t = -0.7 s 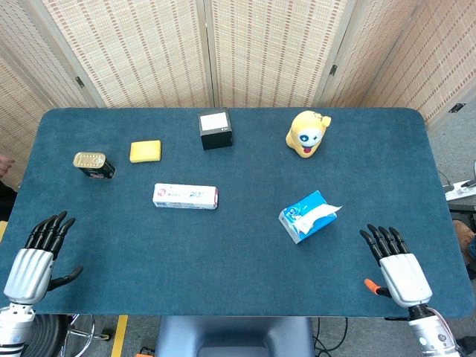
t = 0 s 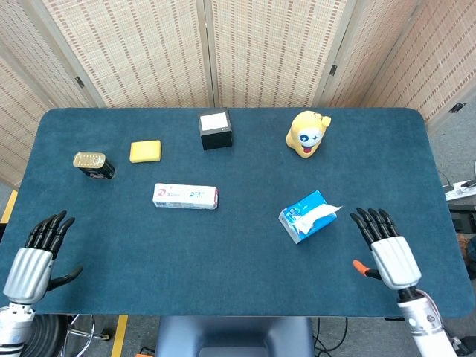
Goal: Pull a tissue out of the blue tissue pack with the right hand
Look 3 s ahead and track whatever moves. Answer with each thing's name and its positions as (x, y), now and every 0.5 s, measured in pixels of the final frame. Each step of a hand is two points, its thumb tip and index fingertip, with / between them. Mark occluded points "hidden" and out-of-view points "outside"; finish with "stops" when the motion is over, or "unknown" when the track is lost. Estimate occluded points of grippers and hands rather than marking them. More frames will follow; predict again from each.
white tissue: (314, 216) (314, 216) (314, 218) (318, 221) (324, 236) (328, 258) (331, 260)
right robot hand: (354, 262)/(351, 214) (325, 235)/(320, 204) (320, 226)/(317, 214) (329, 231)/(327, 219) (342, 253)/(338, 239) (353, 281)/(348, 268) (355, 283)/(350, 270)

